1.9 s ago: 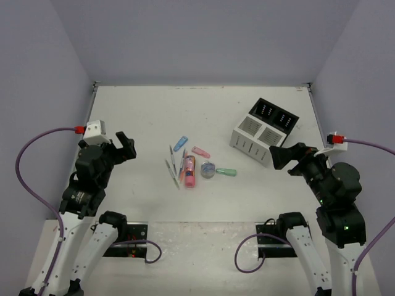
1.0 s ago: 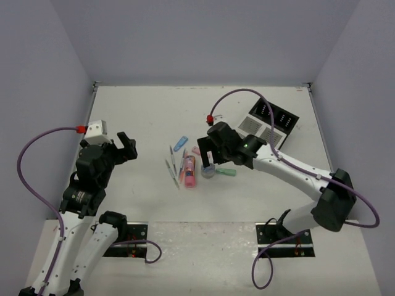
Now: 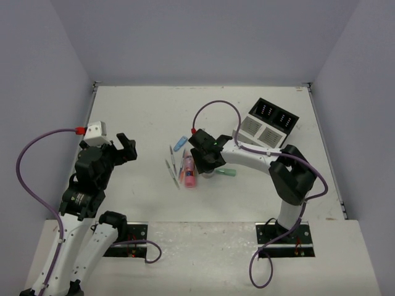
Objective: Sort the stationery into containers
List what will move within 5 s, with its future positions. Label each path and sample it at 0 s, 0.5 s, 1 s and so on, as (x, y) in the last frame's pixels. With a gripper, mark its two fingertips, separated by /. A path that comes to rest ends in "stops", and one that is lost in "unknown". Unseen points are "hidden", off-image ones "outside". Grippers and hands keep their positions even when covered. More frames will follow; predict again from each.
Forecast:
clear round jar of paper clips: (208, 170) hidden (266, 107) (263, 115) hidden hidden (263, 115) stops
robot's left gripper: (110, 145)/(134, 141) (111, 145)/(134, 141) (112, 145)/(136, 141) (114, 145)/(137, 141) (126, 148)/(147, 142) (157, 163)/(177, 157) (143, 147)/(165, 141) (127, 147)/(152, 145) (131, 153)/(155, 154) stops
robot's right gripper: (202, 171)/(214, 166) (235, 111)/(250, 111) (262, 101)/(276, 103) (254, 105)/(275, 107) (239, 105)/(262, 106) (235, 135)/(258, 135) (195, 150)/(216, 149) (195, 150)/(211, 146) (201, 151)/(213, 144) (198, 154)/(209, 146) (202, 155)/(205, 152)

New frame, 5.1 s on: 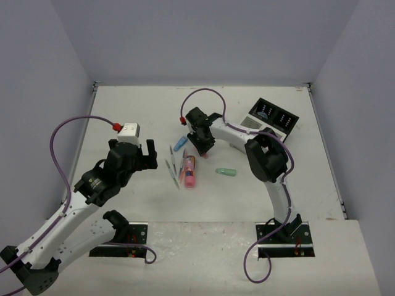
pink correction tape: (202, 151) (228, 125) (283, 118) (284, 123) (283, 125) hidden hidden hidden hidden hidden hidden
green correction tape: (226, 172) (226, 172) (226, 172) (226, 172) (226, 172) (226, 172) (226, 172) (237, 161) (268, 129) (280, 118) (278, 121)
robot's right gripper: (202, 155)/(205, 152) (213, 138)/(217, 136) (282, 114)/(287, 116) (285, 120)/(289, 121) (280, 113)/(294, 119) (213, 146)/(232, 135) (220, 175)/(233, 163) (221, 169)/(223, 166) (251, 117)/(255, 117) (287, 105)/(290, 107) (283, 108)/(293, 112)

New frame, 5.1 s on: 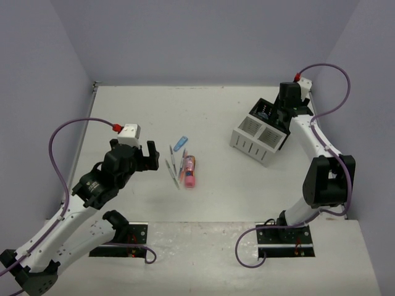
blue correction tape: (180, 144) (180, 144) (180, 144) (180, 144) (180, 144) (181, 143) (184, 137) (198, 126) (212, 147) (219, 149) (239, 137)
robot's left gripper: (135, 152)/(158, 153) (136, 152)/(159, 154) (148, 138)/(171, 138) (161, 129)/(179, 131) (170, 135)/(182, 137) (179, 142)/(184, 143) (182, 138)/(186, 139) (199, 123)/(203, 125) (214, 149)/(217, 152) (221, 145)/(224, 149) (208, 132)/(225, 147)
robot's right gripper: (280, 110)/(294, 115) (267, 101)/(290, 109) (245, 120)/(267, 122) (240, 131)/(260, 129) (237, 133)/(256, 130) (237, 133)/(256, 130) (236, 134)/(255, 131) (233, 134)/(249, 130) (226, 132)/(239, 131) (220, 140)/(224, 140) (233, 131)/(236, 131)

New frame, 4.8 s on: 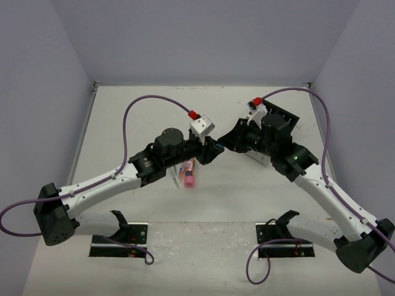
blue correction tape: (220, 149) (269, 118) hidden hidden hidden hidden hidden hidden hidden hidden hidden
green and white pen: (172, 174) (172, 174) (172, 174) (172, 174) (172, 174) (172, 174) (172, 174) (172, 174) (172, 174) (167, 178) (173, 158)
robot's left gripper: (218, 142)/(224, 149) (199, 123)/(220, 134) (201, 111)/(220, 121) (211, 119)/(228, 130) (217, 128)/(231, 139) (192, 105)/(214, 111) (134, 137)/(158, 128) (148, 162)/(165, 156) (160, 168)/(170, 163) (162, 167)/(163, 167) (166, 142)/(167, 142)
robot's right gripper: (219, 140)/(221, 140) (272, 111)/(274, 113) (289, 107)/(292, 108) (279, 109)/(299, 119) (284, 107)/(304, 120) (274, 108)/(295, 118) (201, 135)/(223, 133) (204, 140)/(225, 138) (217, 143)/(238, 142) (220, 142)/(242, 141) (194, 160)/(210, 151)

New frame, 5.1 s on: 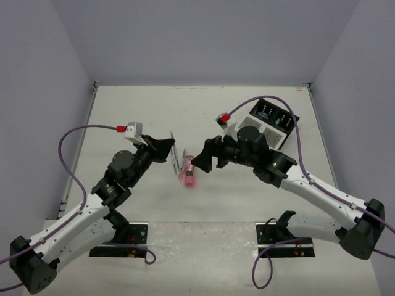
green and white pen: (175, 152) (223, 116) (256, 105) (248, 118) (250, 131) stops
dark grey and white pen: (173, 160) (173, 160) (173, 160) (173, 160) (173, 160) (173, 160) (173, 160) (173, 152) (172, 134) (204, 113) (236, 106)
robot's left gripper: (173, 139)/(173, 139) (223, 104)/(223, 104) (260, 93)/(260, 93) (251, 109)/(252, 109) (222, 99)/(244, 103) (157, 135)/(178, 128) (158, 154)/(174, 150) (167, 152)/(167, 152) (156, 139)/(157, 139) (206, 102)/(206, 102) (240, 90)/(240, 90)
robot's right gripper: (192, 161)/(207, 152) (277, 145)/(293, 147) (280, 156)/(298, 159) (276, 160)/(294, 160) (266, 157)/(287, 157) (250, 154)/(272, 154) (243, 155)/(264, 154) (244, 155)/(263, 152) (246, 154)/(265, 152) (259, 149)/(279, 150) (261, 150)/(280, 151)

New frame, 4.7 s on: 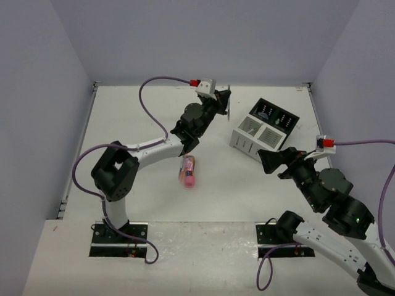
dark grey and white pen: (228, 103) (242, 109) (247, 114) (248, 120) (248, 126) (248, 126) (248, 126) (248, 126) (248, 126) (248, 126) hidden
blue and white pen: (182, 163) (182, 163) (182, 163) (182, 163) (182, 163) (182, 163) (181, 163) (177, 163) (170, 158) (190, 144) (215, 151)
robot's left gripper: (229, 91)/(229, 91) (246, 97)/(246, 97) (250, 106)/(251, 107) (239, 113)/(259, 119) (167, 139)/(180, 136) (171, 164)/(176, 164) (175, 165)/(181, 165) (173, 165)/(178, 165) (166, 163)/(166, 163) (193, 141)/(193, 141) (214, 155)/(214, 155)
robot's right gripper: (260, 149)/(279, 151) (262, 151)/(281, 152) (258, 154)/(276, 154) (257, 155)/(276, 154) (249, 154)/(270, 153) (242, 156)/(263, 154) (241, 157)/(262, 155) (240, 158)/(261, 155) (240, 159)/(260, 156) (219, 155)/(238, 151) (213, 141)/(215, 140)

